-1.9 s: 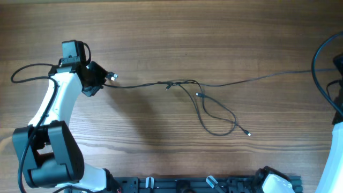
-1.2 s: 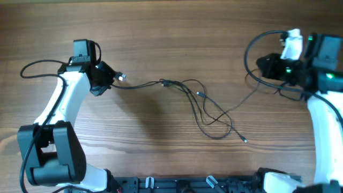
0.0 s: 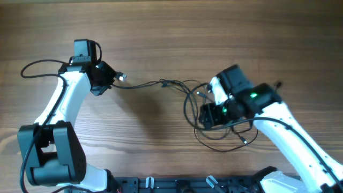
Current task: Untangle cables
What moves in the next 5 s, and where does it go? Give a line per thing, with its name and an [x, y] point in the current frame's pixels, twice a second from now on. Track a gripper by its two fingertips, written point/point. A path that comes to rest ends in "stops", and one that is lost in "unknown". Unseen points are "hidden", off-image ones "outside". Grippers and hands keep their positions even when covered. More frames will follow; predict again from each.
thin black cable: [224, 115] [224, 115] [229, 108] [233, 100] [272, 100] [265, 100] [268, 101] stops
thick black cable: [185, 105] [185, 105] [180, 106] [174, 108] [169, 109] stops
long black USB cable: [177, 98] [177, 98] [173, 102] [168, 106] [162, 107] stops
robot's left gripper: [111, 81]/[111, 81] [111, 81]/[111, 81] [111, 81]/[111, 81] [90, 91]/[90, 91] [82, 94]/[82, 94] [82, 94]/[82, 94] [83, 94]/[84, 93] [83, 95]/[84, 93] [83, 95]/[85, 93] [82, 96]/[86, 91] [76, 104]/[92, 84]
robot's right gripper: [200, 121]/[220, 117] [191, 141]/[204, 137] [194, 137]/[194, 137] [263, 87]/[263, 87] [285, 81]/[285, 81] [278, 79]/[278, 79] [285, 77]/[286, 77] [276, 83]/[278, 83] [275, 80]/[277, 81] [273, 75]/[280, 79] [273, 72]/[297, 85]

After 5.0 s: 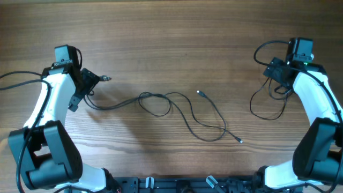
thin black cable: [270, 99] [281, 92] [292, 85] [303, 78] [314, 85] [324, 92] [332, 98] [332, 98] [334, 100] [337, 110] [336, 118]
robot's right gripper: [273, 72]/[297, 85] [277, 86]/[291, 94] [269, 81]/[269, 82] outside outside outside outside outside outside outside outside

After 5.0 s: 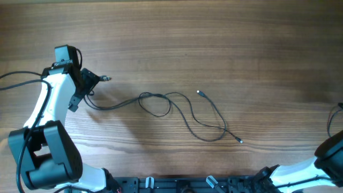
thin black cable: [336, 118] [338, 116] [339, 114] stops
robot's left gripper: [76, 104]/[92, 84] [76, 104]/[92, 84] [76, 104]/[92, 84] [76, 104]/[92, 84] [76, 104]/[92, 84] [76, 102]/[92, 82] [90, 91]/[103, 71] [86, 79]/[103, 59] [115, 107]/[128, 82] [140, 123]/[152, 102] [148, 118]/[148, 118]
robot's right gripper: outside outside outside [334, 63]/outside [226, 74]/[243, 84] [173, 98]/[188, 101] [156, 107]/[179, 118] [153, 106]/[161, 111] [155, 101]/[178, 109] [183, 85]/[207, 95] [182, 83]/[204, 95]

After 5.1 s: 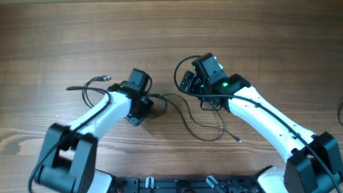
thick black cable: [169, 110] [166, 103] [164, 97] [163, 95] [163, 95] [190, 82] [211, 82] [229, 86] [238, 89] [234, 87] [237, 89]
long black USB cable: [161, 109] [158, 98] [151, 92] [150, 90] [150, 90] [156, 83] [148, 88] [136, 96] [131, 103] [120, 93] [95, 96]
robot's left gripper: [145, 115]/[145, 115] [147, 79]/[147, 79] [144, 64]/[144, 64] [142, 65]/[142, 64] [143, 65]/[143, 65] [110, 60]/[110, 60] [92, 78]/[92, 78] [70, 102]/[70, 102] [57, 114]/[57, 114] [45, 87]/[45, 87] [11, 109]/[11, 109]
robot's right gripper: [183, 84]/[206, 95] [199, 84]/[223, 88] [177, 96]/[192, 91] [161, 96]/[175, 86] [161, 87]/[165, 85] [198, 75]/[198, 75] [268, 63]/[268, 63] [312, 68]/[312, 68] [306, 66]/[306, 66] [301, 68]/[301, 68] [308, 76]/[308, 76]

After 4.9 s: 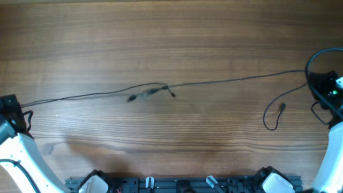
thick black cable: [236, 87] [244, 94] [232, 95] [231, 95] [230, 94] [229, 93] [229, 91] [230, 90] [232, 88] [242, 88] [243, 91]
long black USB cable: [94, 95] [102, 99] [131, 90] stops
robot's left gripper: [8, 107]/[8, 107] [37, 95]/[37, 95] [78, 80]/[78, 75] [78, 96]/[82, 69] stops
robot's right gripper: [311, 75]/[311, 75] [296, 71]/[297, 72] [244, 70]/[249, 72] [233, 70]/[254, 73] [247, 54]/[272, 60] [246, 73]/[269, 85] [224, 86]/[243, 96] [223, 91]/[240, 98] [233, 92]/[234, 92] [259, 49]/[259, 49] [267, 34]/[268, 34]

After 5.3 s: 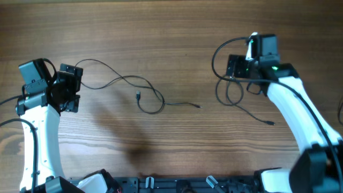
thick black cable: [238, 96] [238, 96] [240, 96] [244, 93] [247, 93] [253, 90] [273, 61] [278, 45] [268, 45] [260, 46] [255, 47]
robot's right gripper: [229, 66]/[255, 68] [215, 84]/[237, 81] [213, 87]/[235, 83] [211, 97]/[233, 92] [220, 106]/[234, 103] [232, 93]/[232, 93] [289, 39]/[290, 39] outside [297, 24]/[297, 24] [244, 42]/[251, 39] [234, 55]/[256, 47]

